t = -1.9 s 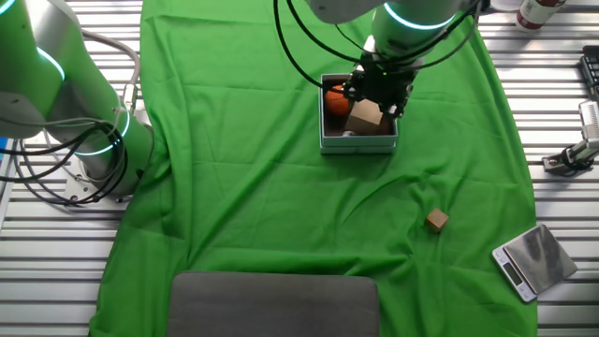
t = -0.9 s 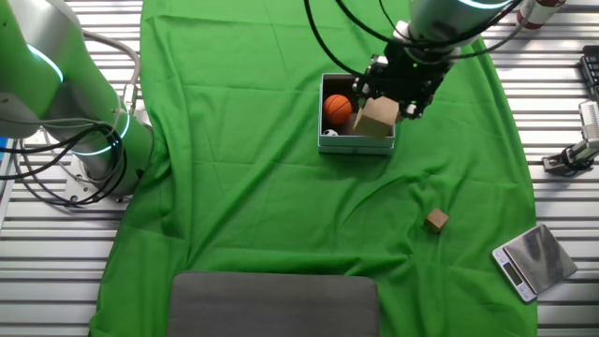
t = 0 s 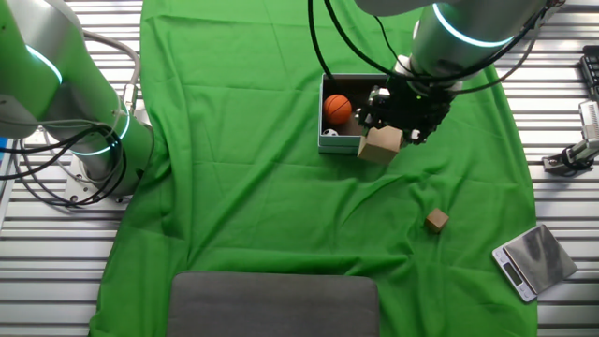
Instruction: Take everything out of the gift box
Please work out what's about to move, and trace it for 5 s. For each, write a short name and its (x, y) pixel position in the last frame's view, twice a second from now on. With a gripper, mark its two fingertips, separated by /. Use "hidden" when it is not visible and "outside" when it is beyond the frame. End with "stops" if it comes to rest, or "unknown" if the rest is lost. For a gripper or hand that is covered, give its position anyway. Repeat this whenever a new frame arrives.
large wooden cube: (380, 145) (380, 146) (379, 145) (383, 152) (391, 177) (401, 202) (405, 210) stops
gripper: (369, 133)/(398, 143) (370, 132)/(398, 144) (370, 131)/(397, 145) (371, 135)/(399, 149) (383, 170)/(412, 182) (390, 195)/(419, 204) (395, 204)/(424, 212) stops

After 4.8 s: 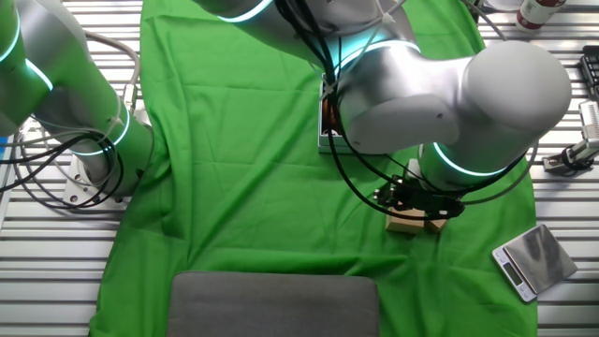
gripper: (394, 208)/(423, 215) (394, 208)/(423, 215) (394, 208)/(423, 215) (388, 180)/(426, 190) (392, 163)/(422, 175) (390, 163)/(420, 175) (390, 163)/(418, 175) (394, 166)/(413, 174) (391, 149)/(410, 159) (368, 113)/(385, 124) (353, 114)/(370, 125)

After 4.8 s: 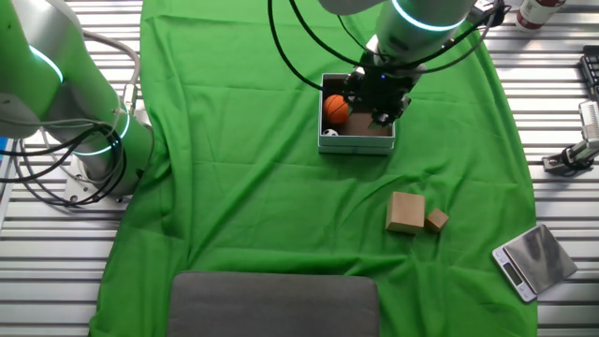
gripper: (355, 113)/(371, 124) (352, 116)/(369, 126) (349, 116)/(366, 126) (349, 117)/(366, 126) (348, 117)/(366, 125) (346, 114)/(364, 121) (340, 117)/(358, 124) (337, 121)/(355, 127) stops

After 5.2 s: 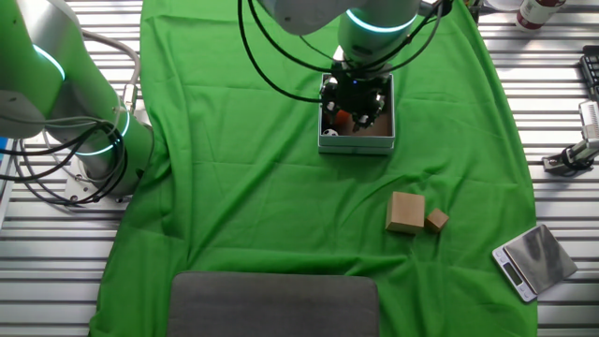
orange toy basketball: (337, 109) (337, 111) (335, 112) (334, 113) (332, 113) (332, 113) (334, 115) (338, 117) (341, 121) (345, 128) (346, 129)
gripper: (336, 122)/(354, 129) (338, 127)/(355, 133) (338, 133)/(355, 139) (343, 134)/(349, 136) (344, 127)/(344, 127) (341, 120)/(341, 120) (341, 125)/(346, 127) (336, 132)/(358, 139) (331, 135)/(367, 144) (334, 137)/(362, 143) (334, 136)/(361, 143)

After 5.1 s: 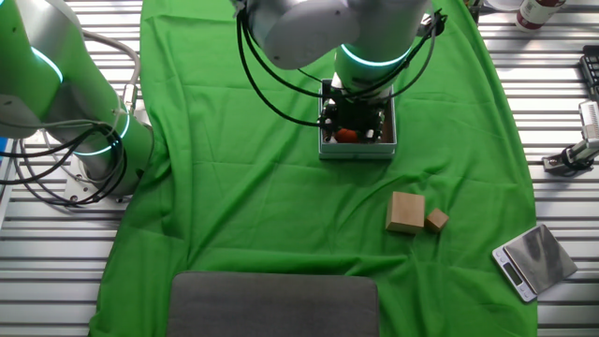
gripper: (333, 132)/(361, 139) (331, 128)/(359, 136) (330, 126)/(358, 134) (330, 124)/(357, 133) (329, 120)/(356, 130) (334, 117)/(361, 127) (334, 115)/(361, 125) (336, 119)/(363, 128) (336, 116)/(363, 127) (339, 117)/(359, 125) (339, 113)/(355, 120)

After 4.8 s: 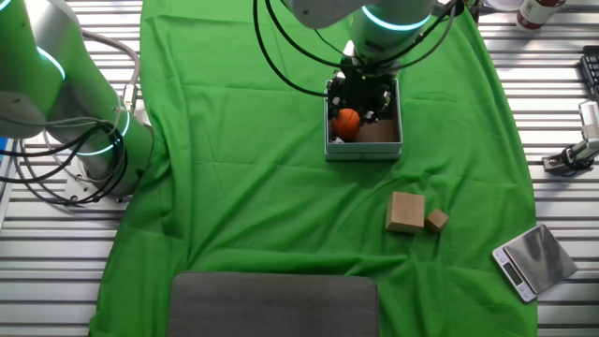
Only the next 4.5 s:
gripper: (339, 115)/(357, 123) (341, 114)/(351, 119) (347, 116)/(347, 116) (336, 111)/(352, 117) (334, 111)/(352, 120) (330, 108)/(357, 120) (333, 107)/(360, 120) (340, 113)/(366, 125) stops

